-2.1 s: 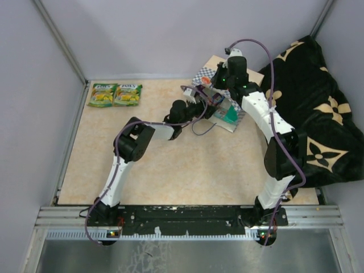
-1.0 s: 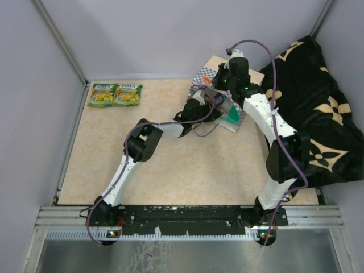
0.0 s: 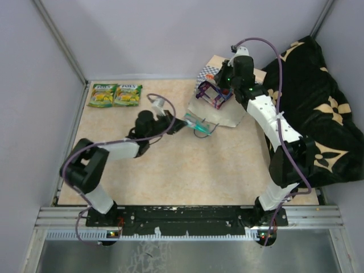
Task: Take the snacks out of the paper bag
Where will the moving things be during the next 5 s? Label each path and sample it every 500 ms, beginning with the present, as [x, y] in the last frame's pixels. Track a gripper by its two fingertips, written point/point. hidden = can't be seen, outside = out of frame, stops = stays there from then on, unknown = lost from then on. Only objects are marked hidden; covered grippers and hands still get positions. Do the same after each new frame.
teal Fox's candy packet: [197, 125] [131, 113] [137, 116] [143, 120] [145, 127] [147, 133] [138, 136] [126, 138] [127, 138] [128, 136] [120, 128]
robot's left gripper: [186, 122]/[186, 122] [129, 110]/[129, 110] [123, 114]/[123, 114] [155, 136]/[155, 136] [155, 120]/[169, 130] [148, 121]/[163, 124] [128, 124]/[145, 126] [115, 115]/[130, 122] [128, 120]/[144, 113] [129, 140]/[141, 127] [117, 131]/[130, 121]

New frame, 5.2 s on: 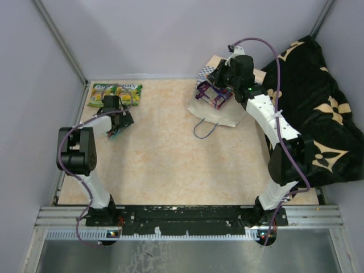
teal Fox's candy packet: [117, 125] [113, 125] [109, 125] [105, 125] [101, 125] [96, 126] stops
robot's left gripper: [115, 129]/[130, 123] [101, 134]/[117, 127] [98, 133]/[114, 129] [102, 125]/[119, 124] [100, 122]/[114, 122] [99, 123]/[107, 124] [102, 120]/[107, 122] [107, 118]/[110, 119] [97, 115]/[112, 122] [162, 97]/[176, 102] [205, 120]/[212, 116]

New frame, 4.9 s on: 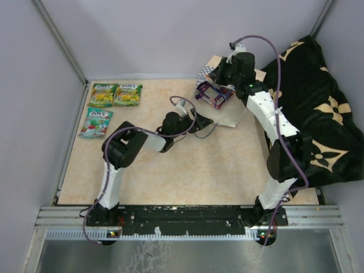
purple candy packet: [213, 95] [215, 94] [215, 94] [216, 91] [216, 91] [212, 101] [212, 109] stops
robot's left gripper: [204, 123]/[212, 120] [206, 100]/[212, 94] [209, 102]/[215, 96] [211, 98]/[217, 93] [214, 97]/[214, 97] [208, 108]/[208, 108] [207, 117]/[214, 114] [208, 120]/[215, 117] [200, 114]/[208, 111] [197, 116]/[206, 113] [195, 113]/[204, 111]

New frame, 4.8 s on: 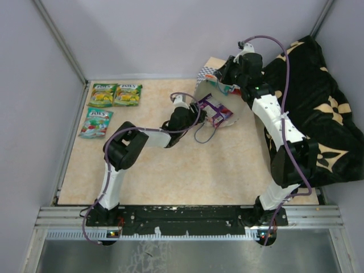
purple candy packet: [214, 110] [214, 110] [214, 110] [214, 110] [214, 110] [214, 110] [213, 110] [213, 110] [206, 110] [188, 105] [136, 126]
robot's left gripper: [196, 114]/[205, 111] [197, 107]/[206, 105] [196, 108]/[205, 106] [192, 115]/[201, 113] [194, 107]/[202, 104] [194, 107]/[202, 104] [190, 110]/[198, 107] [192, 107]/[200, 104] [194, 105]/[194, 105] [189, 93]/[189, 93] [138, 113]/[138, 113]

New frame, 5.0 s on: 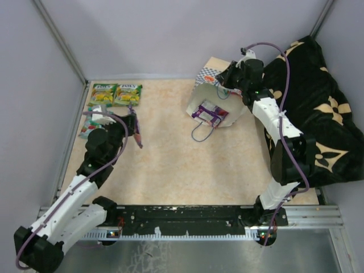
purple candy packet: [135, 126] [132, 143] [142, 148] [153, 146] [153, 145] [162, 120] [163, 103] [159, 99] [157, 99] stops
robot's left gripper: [135, 114]/[135, 114] [127, 129]/[127, 129] [144, 124]/[144, 124] [147, 125]/[165, 126] [148, 150]/[165, 148] [158, 124]/[174, 123] [154, 103]/[169, 103] [149, 100]/[164, 97] [149, 105]/[165, 101] [198, 117]/[211, 118] [205, 113]/[216, 111]

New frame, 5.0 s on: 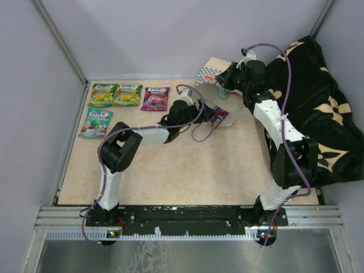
purple candy packet: [210, 114] [210, 114] [210, 114] [210, 114] [210, 114] [212, 113] [215, 111] [216, 108] [209, 110] [181, 140] [156, 170]
robot's left gripper: [205, 114]/[216, 112] [202, 119]/[214, 117] [206, 117]/[215, 115] [199, 118]/[210, 117] [200, 120]/[211, 118] [202, 120]/[213, 119] [204, 120]/[214, 118] [204, 115]/[208, 114] [198, 111]/[198, 111] [182, 120]/[182, 120] [148, 125]/[148, 125]
robot's right gripper: [216, 77]/[216, 77] [216, 78]/[217, 78] [216, 78]/[217, 78] [216, 79]/[217, 79] [216, 79]/[217, 79] [216, 79]/[217, 79] [216, 78]/[217, 78] [216, 78]/[216, 78] [218, 79]/[218, 79] [219, 84]/[219, 84] [192, 95]/[192, 95]

